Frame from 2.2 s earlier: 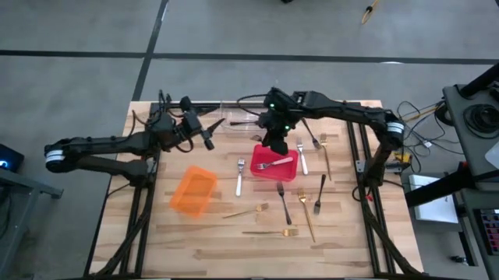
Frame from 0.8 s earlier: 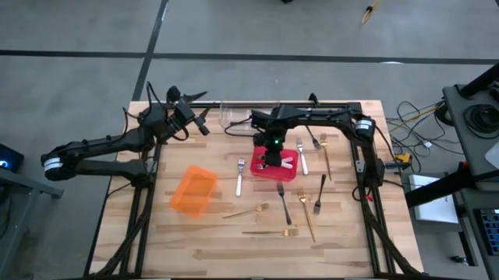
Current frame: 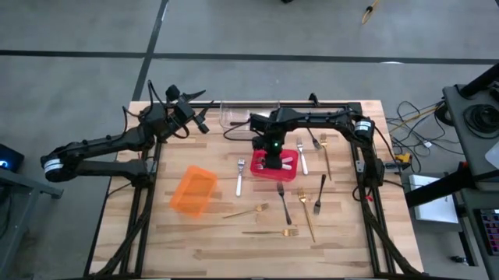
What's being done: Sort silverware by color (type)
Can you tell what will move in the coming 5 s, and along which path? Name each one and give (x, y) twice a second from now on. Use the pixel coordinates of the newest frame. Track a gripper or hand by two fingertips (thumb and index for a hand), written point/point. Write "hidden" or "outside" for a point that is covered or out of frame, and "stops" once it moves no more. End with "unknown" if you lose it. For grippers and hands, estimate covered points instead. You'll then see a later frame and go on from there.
robot's left gripper: (206, 91)/(213, 100) (206, 91)/(213, 100) (208, 93)/(214, 102) (220, 112)/(223, 122) (226, 113)/(229, 122) (236, 126)/(237, 135) (243, 154)/(245, 161) (245, 181)/(246, 190) (247, 189)/(248, 197) (248, 191)/(250, 202) (248, 195)/(250, 206)
robot's right gripper: (268, 165)/(268, 164) (267, 164)/(267, 161) (267, 160)/(267, 157) (266, 149)/(266, 145) (268, 146)/(269, 143) (272, 141)/(272, 136) (281, 141)/(281, 137) stops

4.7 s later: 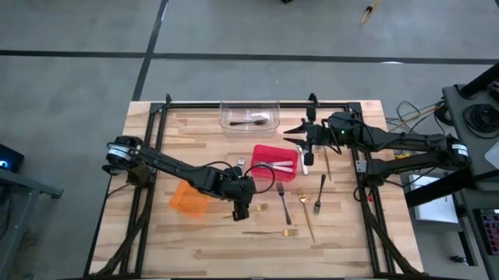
gold fork: (246, 212) (246, 212) (246, 212) (246, 212) (246, 212) (246, 212) (239, 207) (207, 194) (195, 191) (188, 191) (186, 192)
robot's left gripper: (248, 191)/(250, 202) (249, 198)/(251, 209) (248, 203)/(250, 214) (249, 205)/(251, 214) (251, 210)/(251, 213) (250, 211)/(250, 211) (246, 207)/(246, 207) (214, 194)/(214, 194) (193, 187)/(193, 187) (187, 188)/(187, 188) (187, 188)/(187, 188)

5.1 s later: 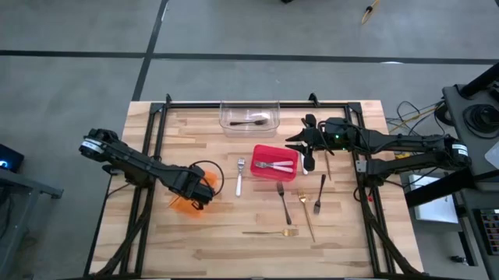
gold fork: (186, 193) (188, 193) (189, 193) (189, 194) (193, 194) stops
robot's left gripper: (188, 189)/(188, 189) (190, 189)/(190, 189) (191, 189)/(191, 189) (191, 189)/(191, 189) (190, 188)/(192, 190) (199, 186)/(201, 189) (232, 184)/(232, 188) (238, 166)/(237, 170) (234, 140)/(233, 144) (236, 127)/(236, 131) (235, 125)/(234, 129)
robot's right gripper: (285, 145)/(285, 141) (285, 145)/(285, 141) (285, 146)/(285, 142) (286, 147)/(286, 143) (286, 147)/(286, 144) (287, 149)/(287, 145) (289, 155)/(289, 152) (289, 159)/(290, 156) (293, 148)/(295, 146) (298, 131)/(301, 130) (307, 133)/(311, 132)

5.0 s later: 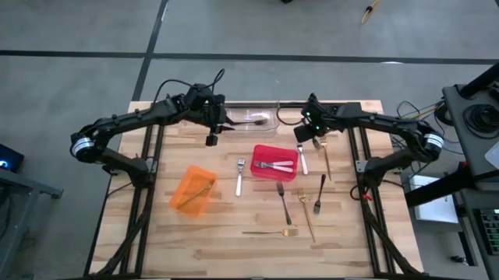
robot's left gripper: (235, 125)/(234, 129) (229, 138)/(229, 141) (225, 140)/(225, 142) (226, 139)/(226, 141) (227, 138)/(226, 140) stops
robot's right gripper: (307, 133)/(311, 132) (323, 147)/(326, 146) (325, 151)/(329, 150) (320, 149)/(326, 147) (312, 136)/(317, 134) (306, 133)/(311, 130) (307, 132)/(312, 129) (308, 134)/(312, 131) stops

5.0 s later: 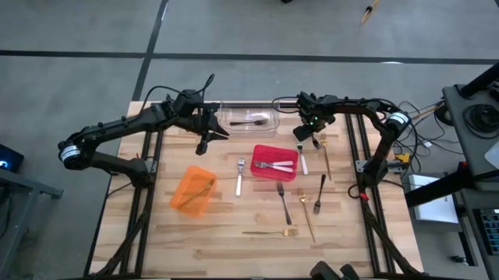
black fork: (311, 135) (311, 135) (311, 135) (310, 135) (302, 114) (289, 97) (272, 90) (259, 90) (249, 102) (249, 112) (249, 117)
robot's left gripper: (229, 136)/(228, 138) (229, 136)/(228, 138) (229, 136)/(228, 138) (229, 136)/(228, 138) (229, 135)/(228, 138) (227, 131)/(226, 133) (221, 125)/(221, 127) stops
robot's right gripper: (307, 136)/(310, 133) (306, 136)/(310, 134) (306, 136)/(310, 134) (307, 133)/(307, 133) (303, 112)/(303, 112) (287, 94)/(287, 93) (273, 88)/(273, 88) (258, 86)/(258, 86) (249, 102)/(249, 102) (248, 112)/(248, 112) (248, 118)/(248, 117)

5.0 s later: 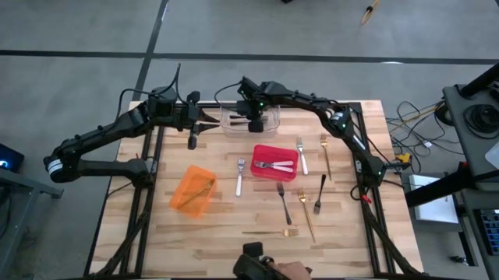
human hand: (271, 275)/(268, 264) (272, 272)/(269, 261) (273, 270)/(269, 258) (273, 269)/(269, 257) (273, 269)/(269, 256) (273, 268)/(269, 254) (274, 277)/(277, 269) outside outside outside outside
robot's left gripper: (219, 122)/(219, 124) (219, 122)/(219, 124) (219, 122)/(219, 125) (219, 122)/(219, 125) (219, 123)/(219, 125) (219, 123)/(219, 125) (218, 125)/(218, 127) (222, 135)/(222, 137) (226, 146)/(226, 148) (228, 153)/(228, 155) (229, 163)/(228, 166)
robot's right gripper: (248, 118)/(248, 117) (246, 117)/(246, 117) (247, 115)/(247, 115) (247, 115)/(247, 115) (246, 115)/(246, 114) (247, 115)/(247, 112) (250, 115)/(250, 112) (264, 127)/(264, 125) (282, 147)/(283, 145) (295, 168)/(296, 166) (300, 185)/(302, 183)

